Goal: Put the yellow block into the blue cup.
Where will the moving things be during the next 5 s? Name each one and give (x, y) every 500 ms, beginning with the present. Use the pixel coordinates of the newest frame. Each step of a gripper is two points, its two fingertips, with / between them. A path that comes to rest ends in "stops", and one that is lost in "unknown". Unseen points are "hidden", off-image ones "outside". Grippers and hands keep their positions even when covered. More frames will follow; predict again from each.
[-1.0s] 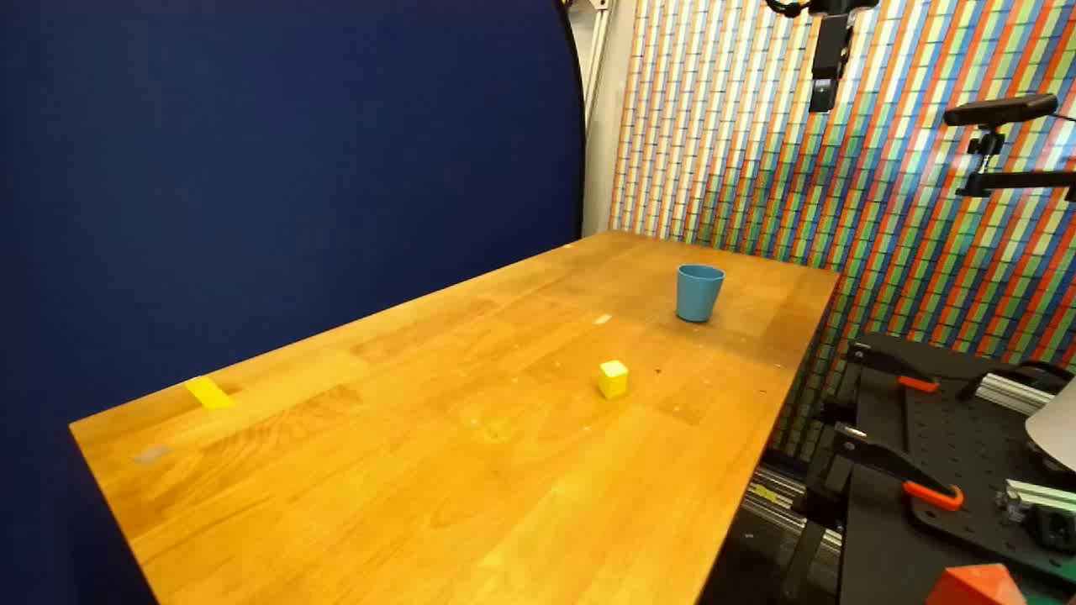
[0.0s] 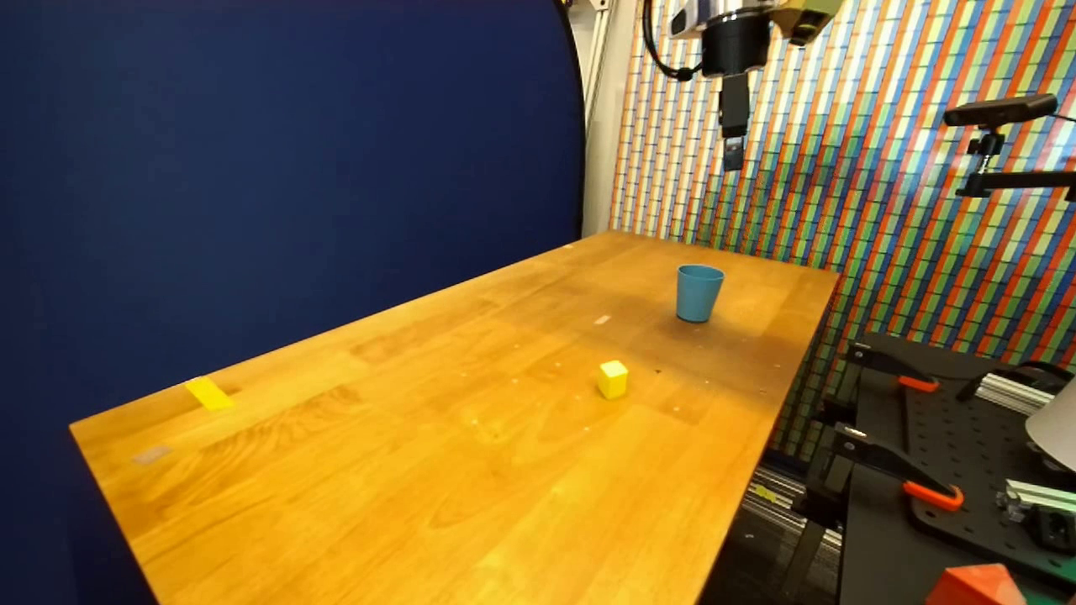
yellow block: (614, 380) (614, 380) (614, 380) (614, 380) (614, 380) (613, 378) (612, 376) (608, 335) (629, 260) (677, 255) (691, 260)
gripper: (732, 165)/(735, 170) (658, 248)/(667, 260) (625, 300)/(639, 318) (608, 316)/(622, 337) (601, 332)/(618, 355) (601, 354)/(621, 381) (610, 373)/(620, 389) (606, 331)/(609, 340) (633, 254)/(629, 261) (684, 256)/(675, 261) (699, 257)/(689, 261)

